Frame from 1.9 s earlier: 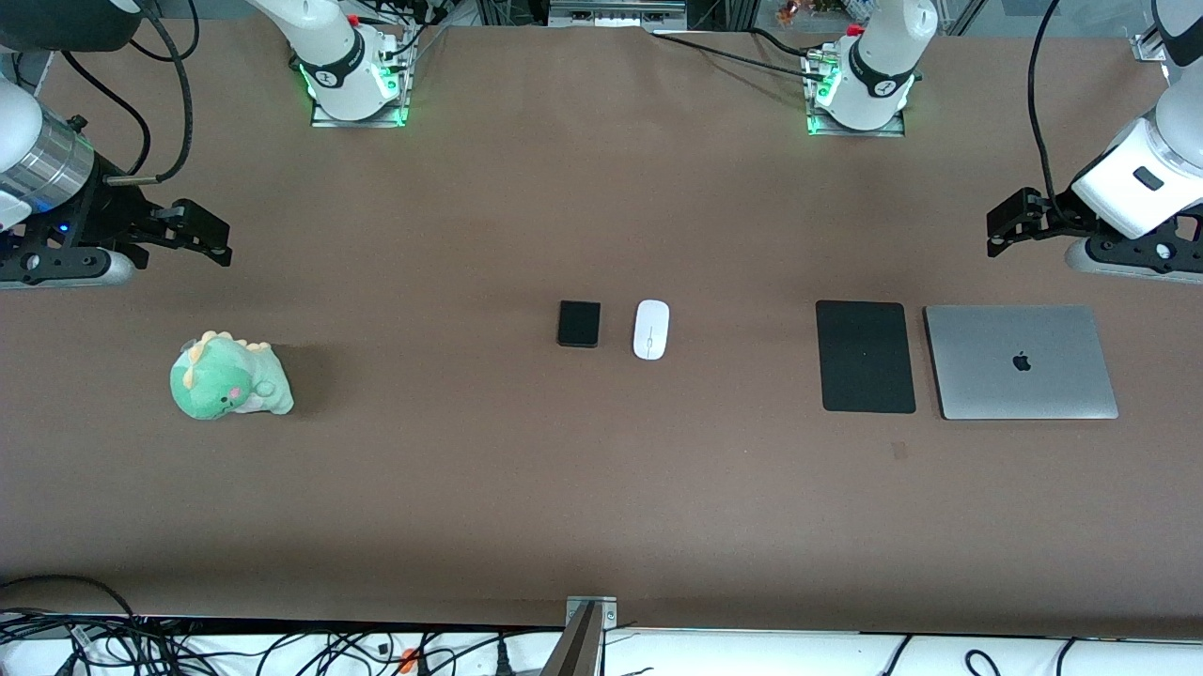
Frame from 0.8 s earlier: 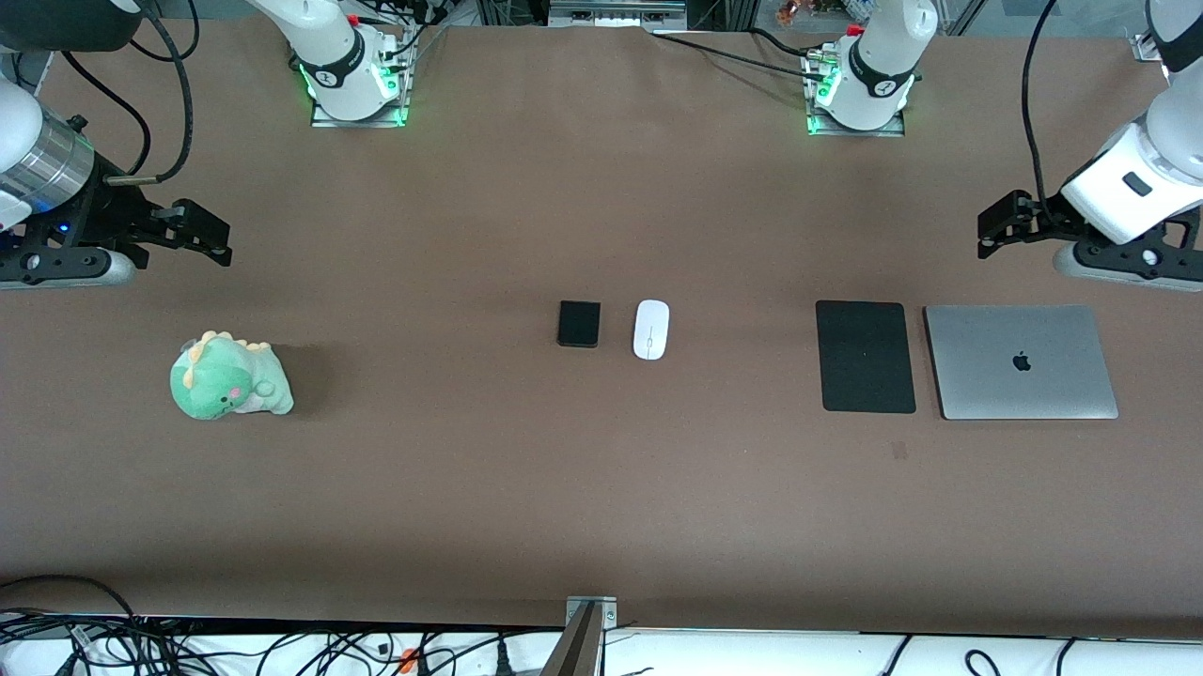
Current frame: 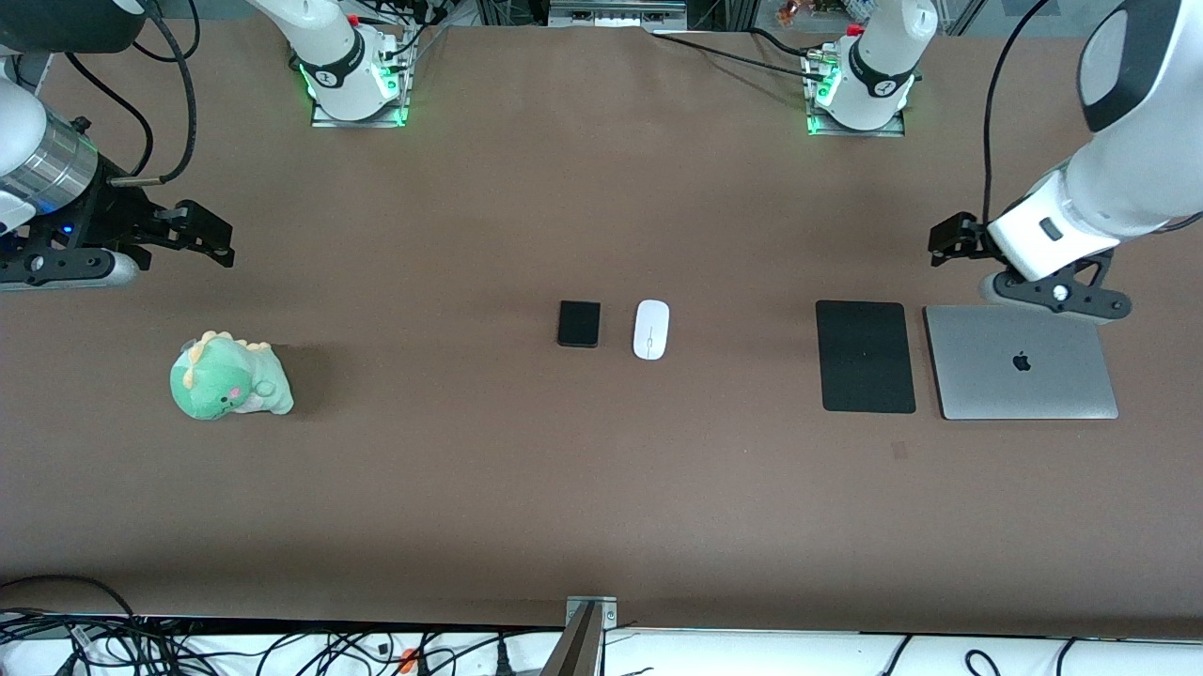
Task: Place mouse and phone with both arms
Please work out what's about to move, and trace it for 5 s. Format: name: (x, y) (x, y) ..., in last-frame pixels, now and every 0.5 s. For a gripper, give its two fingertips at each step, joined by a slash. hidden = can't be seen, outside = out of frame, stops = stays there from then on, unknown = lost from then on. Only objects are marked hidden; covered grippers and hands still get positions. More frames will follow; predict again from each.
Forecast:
white computer mouse: (650, 329) (650, 329) hidden (650, 329) (650, 329) (654, 331) (705, 347) (808, 360) (882, 369) (872, 368) (872, 368)
robot's left gripper: (935, 259)/(1007, 274) (819, 321)/(880, 339) (688, 334)/(742, 346) (630, 326)/(677, 337) (628, 325)/(674, 334) (631, 327)/(662, 334) (698, 349)/(731, 348) (830, 371)/(864, 369) (863, 372)/(895, 372) (852, 369)/(885, 370) (856, 371)/(907, 372)
robot's right gripper: (152, 263)/(227, 260) (160, 266)/(235, 263) (180, 270)/(254, 265) (187, 270)/(261, 264) (192, 263)/(265, 258) (201, 260)/(272, 255) (201, 257)/(272, 252) (234, 268)/(304, 261) (353, 289)/(417, 289) (444, 310)/(503, 317) (519, 318)/(570, 332)

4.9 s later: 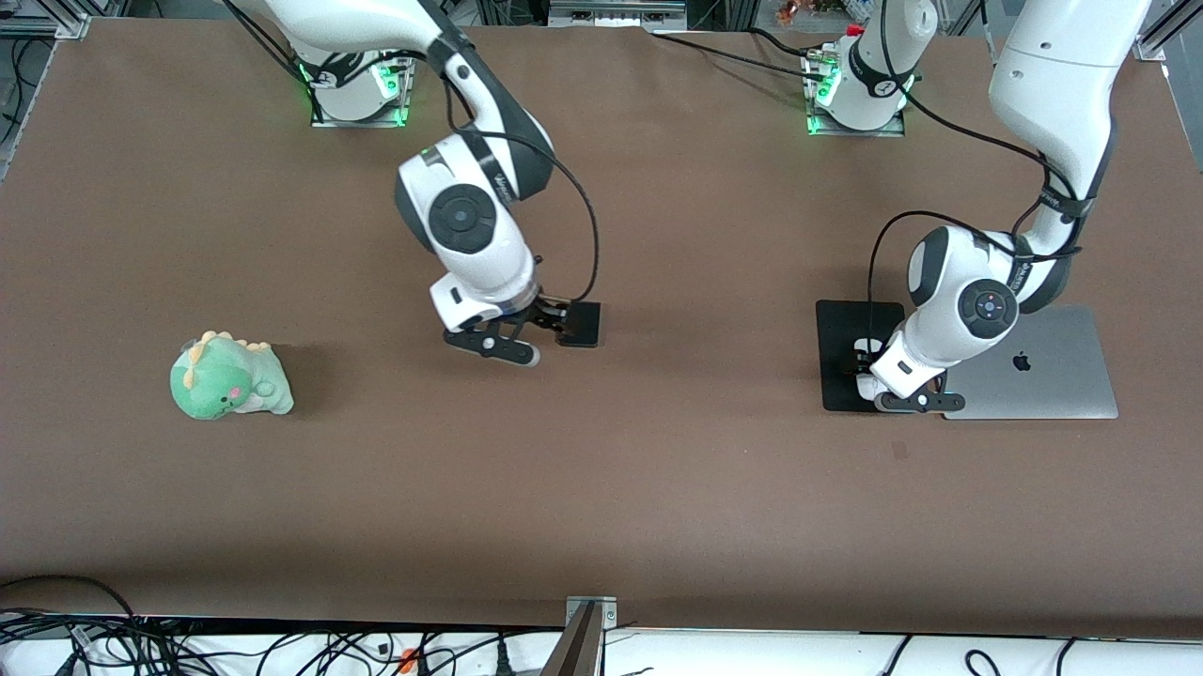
small black phone: (579, 323) (579, 323) (579, 323) (579, 323) (579, 323) (579, 323) (572, 330) (503, 368) (431, 372) (360, 374) (351, 369)
robot's left gripper: (850, 372)/(898, 373) (899, 347)/(959, 351) (947, 308)/(1020, 316) (1004, 273)/(1085, 275) (987, 238)/(1066, 242) (984, 236)/(1063, 240) stops
robot's right gripper: (507, 318)/(559, 331) (541, 318)/(590, 326) (548, 315)/(596, 319) (552, 317)/(599, 320) (554, 319)/(601, 322) (557, 323)/(600, 325) (551, 331)/(590, 332) (479, 363)/(521, 362) (373, 374)/(417, 376) (337, 370)/(377, 372) (330, 368)/(369, 367)

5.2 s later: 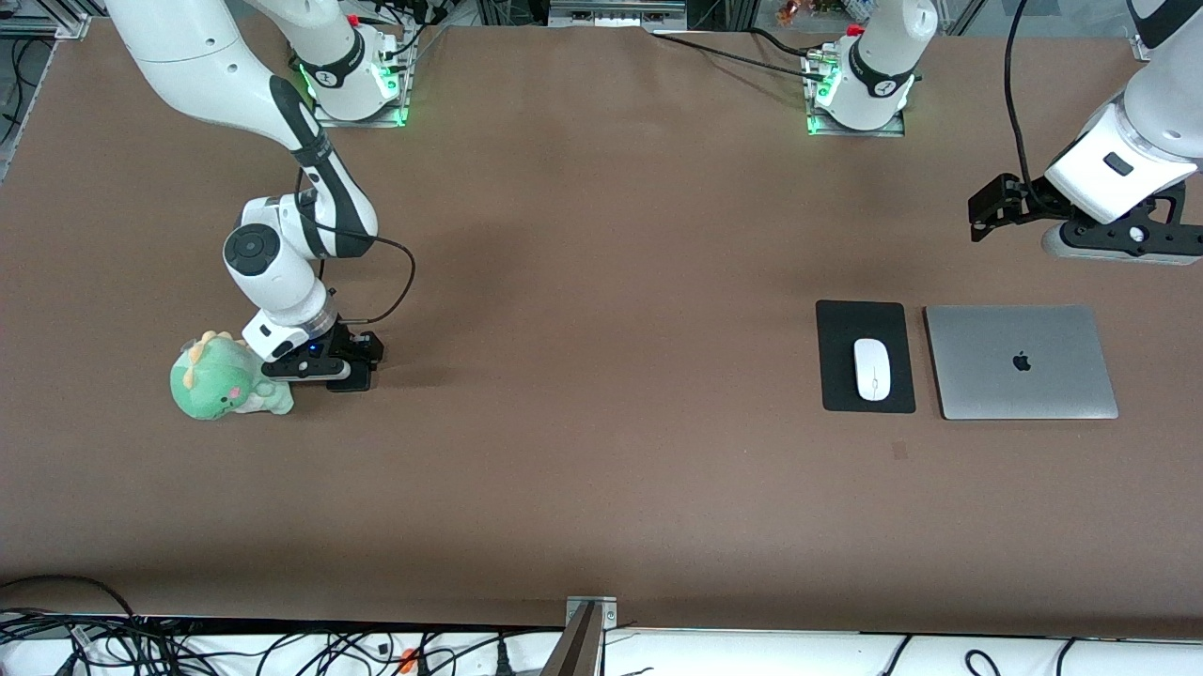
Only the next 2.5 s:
robot's right gripper: (328, 367)/(371, 366) (321, 369)/(370, 370) (282, 362)/(338, 363) (208, 295)/(272, 298) (129, 229)/(201, 235) (108, 221)/(183, 228)

